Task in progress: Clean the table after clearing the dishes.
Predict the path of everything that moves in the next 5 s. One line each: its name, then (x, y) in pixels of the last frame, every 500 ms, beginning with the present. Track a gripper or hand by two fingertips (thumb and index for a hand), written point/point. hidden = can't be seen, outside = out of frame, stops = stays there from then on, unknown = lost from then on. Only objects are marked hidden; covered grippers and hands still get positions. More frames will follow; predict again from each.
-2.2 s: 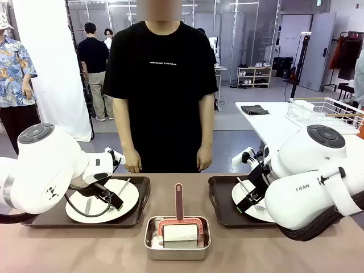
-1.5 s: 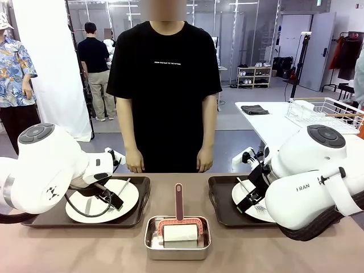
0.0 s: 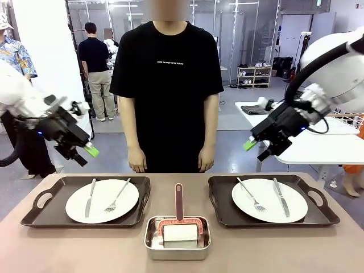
dark brown tray: (89, 202) (89, 202) (89, 202) (89, 202) (89, 202) (89, 202) (89, 202) (98, 194) (132, 175) (209, 149) (243, 135)
white plate: (102, 201) (102, 201) (102, 201) (102, 201) (102, 201) (102, 201) (102, 201) (110, 193) (140, 173) (213, 146) (244, 132)
silver fork: (118, 196) (118, 196) (118, 196) (118, 196) (118, 196) (118, 196) (118, 196) (124, 189) (152, 169) (219, 143) (245, 130)
silver table knife: (90, 198) (90, 198) (90, 198) (90, 198) (90, 198) (90, 198) (90, 198) (98, 191) (129, 172) (205, 147) (240, 134)
hand on the left: (146, 168)/(142, 172) (145, 168)/(142, 172) (145, 168)/(142, 172) (146, 168)/(142, 172) (144, 169)/(140, 172) (109, 165)/(102, 169) (76, 172)/(66, 174) (75, 173)/(65, 175) (101, 162)/(92, 164) (175, 146)/(172, 152) (221, 139)/(217, 144)
hand on the right: (199, 167)/(201, 172) (199, 167)/(201, 172) (199, 167)/(201, 172) (199, 168)/(201, 172) (196, 169)/(199, 172) (176, 167)/(179, 172) (154, 174)/(158, 180) (150, 174)/(156, 179) (170, 157)/(175, 161) (215, 133)/(222, 135) (231, 123)/(237, 124)
robot's left gripper: (96, 157)/(86, 165) (38, 135)/(44, 159) outside outside stops
robot's right gripper: (260, 160)/(246, 149) (305, 154)/(301, 130) outside outside stops

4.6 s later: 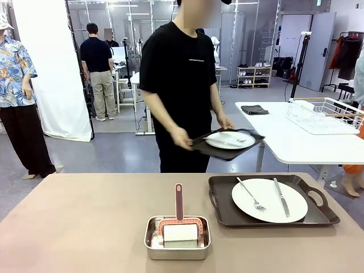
dark brown tray: (226, 143) (247, 134) (265, 125) (274, 124) (277, 123) stops
white plate: (230, 140) (247, 130) (264, 122) (271, 121) stops
silver fork: (234, 138) (247, 128) (260, 120) (268, 118) (270, 118) (270, 118) (270, 118) (270, 118) (270, 118) (271, 118) (271, 110)
silver table knife: (222, 142) (244, 132) (263, 124) (271, 122) stops
dark gray cloth: (255, 110) (255, 110) (255, 110) (255, 110) (255, 110) (255, 110) (253, 109) (251, 103) (257, 100) (264, 105) (270, 103)
hand on the left: (192, 143)/(190, 150) (228, 138)/(224, 142) (261, 134)/(255, 136) (270, 133)/(264, 135) (267, 132)/(262, 135) (246, 139)/(242, 143) (244, 131)/(240, 135) (253, 108)/(249, 113) (260, 101)/(256, 106) (270, 106)/(266, 110) (274, 103)/(272, 110)
hand on the right: (225, 128)/(233, 129) (233, 121)/(239, 122) (239, 116)/(243, 117) outside (247, 112)/(251, 113) (245, 109)/(250, 108) (243, 106)/(248, 105) (242, 98)/(248, 97) (245, 96)/(252, 96) (251, 102)/(257, 104) (256, 102)/(262, 104)
robot's left gripper: outside outside (6, 129)/(8, 148) (92, 121)/(90, 122) (138, 154)/(136, 144) (165, 183)/(166, 168) (174, 190)/(175, 175) (179, 194)/(180, 184) (185, 193)/(186, 184) (179, 191)/(179, 182) (176, 194)/(176, 186)

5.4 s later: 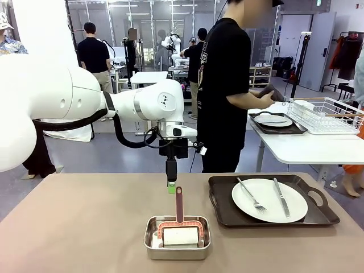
silver fork: (272, 98) (272, 97) (272, 94) (271, 93) (265, 89) (262, 91) (278, 82) (292, 94) (296, 104) stops
dark gray cloth: (271, 94) (270, 93) (276, 94) (283, 97) (260, 93) (257, 93) (263, 96) (264, 96) (265, 98) stops
hand on the left: (273, 92)/(274, 102) (275, 94)/(275, 101) (283, 95)/(281, 102) (292, 99)/(289, 107) (268, 91)/(264, 98) (264, 91)/(261, 98) (270, 97)/(267, 103) (272, 96)/(270, 105) (274, 98)/(271, 108) (275, 99)/(271, 110) (276, 101)/(272, 111)
hand on the right: (257, 94)/(262, 94) (255, 91)/(260, 91) (257, 88)/(260, 89) (259, 86)/(257, 90) (254, 85)/(255, 89) (254, 85)/(259, 87) (277, 77)/(277, 82) (289, 85)/(290, 89) (276, 105)/(280, 107) (264, 119)/(269, 121) (263, 116)/(269, 117)
robot's left gripper: (172, 193)/(172, 187) (173, 194)/(173, 188) (173, 195)/(174, 188) (176, 197)/(178, 191) (181, 202)/(182, 197) (181, 206)/(182, 200) (181, 208)/(182, 202) (181, 207)/(182, 201) (181, 208)/(181, 205) stops

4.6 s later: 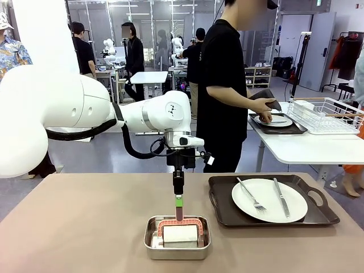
silver table knife: (273, 122) (274, 115) (270, 97) (268, 93) (272, 95) (271, 96) (266, 94) (263, 94) (267, 90) (281, 84) (296, 84)
dark gray cloth: (266, 100) (267, 101) (271, 96) (270, 92) (277, 96) (275, 97) (265, 96) (255, 97) (255, 99) (258, 101) (259, 103)
pink lint roller: (180, 220) (180, 220) (180, 220) (180, 220) (180, 220) (180, 220) (180, 213) (178, 201) (172, 188) (160, 181) (144, 178)
hand on the left: (275, 100)/(271, 110) (276, 101)/(272, 111) (276, 94)/(275, 104) (276, 94)/(272, 100) (283, 100)/(276, 102) (284, 97)/(282, 105) (273, 94)/(269, 102) (265, 94)/(261, 101) (265, 97)/(260, 104) (267, 99)/(262, 107) (267, 100)/(263, 110)
hand on the right: (263, 121)/(269, 122) (263, 115)/(269, 116) (259, 90)/(262, 94) (256, 88)/(258, 91) (255, 89)/(259, 93) (259, 90)/(257, 94) (256, 87)/(257, 91) (260, 88)/(260, 91) (271, 81)/(269, 85) (283, 74)/(283, 78) (293, 75)/(295, 78)
robot's left gripper: (180, 206)/(180, 206) (180, 206)/(180, 205) (180, 207)/(181, 205) (181, 207)/(181, 206) (181, 207)/(181, 206) (180, 207)/(181, 206) (180, 204)/(181, 203) (178, 188)/(179, 187) (171, 172)/(171, 171) (167, 168)/(166, 167) (146, 163)/(141, 163)

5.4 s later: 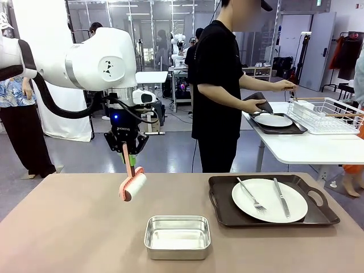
white plate: (273, 121) (273, 121) (274, 119) (275, 116) (273, 110) (275, 107) (278, 105) (279, 86) (316, 75) (329, 92) (334, 104)
silver table knife: (295, 97) (297, 105) stops
dark gray cloth: (259, 104) (262, 102) (272, 98) (269, 105) (278, 108) (282, 108) (285, 107) (271, 101) (272, 107) (271, 113) (271, 113)
pink lint roller: (131, 176) (131, 177) (130, 178) (130, 182) (124, 191) (115, 195) (106, 198) (82, 199) (57, 199) (46, 200) (41, 199)
hand on the left: (266, 101)/(261, 111) (269, 100)/(265, 110) (278, 97)/(275, 105) (275, 100)/(275, 110) (284, 105)/(286, 111) (289, 106)/(292, 111) (292, 106)/(296, 111) (275, 102)/(269, 108) (275, 110)/(267, 115) (273, 115)/(264, 118) (272, 113)/(268, 119)
hand on the right: (293, 88)/(296, 88) (264, 102)/(268, 103) (258, 110)/(260, 114) (257, 109)/(259, 113) (255, 103)/(259, 108) (255, 100)/(260, 105) (257, 98)/(261, 103) (262, 86)/(260, 91) (300, 73)/(299, 71) (320, 82)/(321, 77) (323, 87)/(328, 82)
robot's left gripper: (133, 164)/(127, 163) (132, 165)/(127, 164) (131, 163)/(126, 163) (128, 171)/(122, 172) (121, 179)/(116, 180) (113, 187)/(109, 189) (100, 189)/(95, 191) (75, 190)/(70, 191) (54, 189)/(48, 189) (43, 189)/(36, 189) (41, 189)/(34, 189)

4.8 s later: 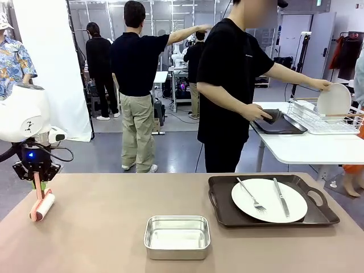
dark gray cloth: (270, 115) (274, 110) (273, 99) (262, 92) (258, 91) (256, 97) (255, 103) (255, 110) stops
pink lint roller: (41, 200) (40, 197) (38, 176) (38, 174) (38, 174) (38, 174) (40, 172) (44, 169) (72, 161) (109, 165) (144, 176)
hand on the left: (271, 118)/(262, 119) (272, 105)/(276, 117) (275, 95)/(276, 106) (264, 88)/(263, 99) (260, 86)/(259, 97) (256, 92)/(256, 101) (251, 114)/(249, 121) (246, 140)/(241, 144) (241, 141)/(235, 146) (231, 141)/(225, 145) (221, 140)/(214, 144)
hand on the right: (329, 89)/(332, 84) (313, 84)/(321, 79) (261, 93)/(265, 91) (249, 90)/(255, 91) (246, 89)/(251, 91) (249, 95)/(254, 98) (250, 101)/(254, 102) (250, 106)/(255, 105) (243, 116)/(246, 119) (237, 126)/(240, 129) (233, 134)/(237, 136)
robot's left gripper: (41, 189)/(35, 189) (40, 186)/(34, 185) (34, 162)/(26, 161) (35, 162)/(28, 162) (35, 162)/(27, 162) (35, 162)/(27, 162) (35, 162)/(27, 162) (39, 159)/(32, 158) (63, 144)/(58, 143) (108, 150)/(105, 147) (144, 166)/(143, 161)

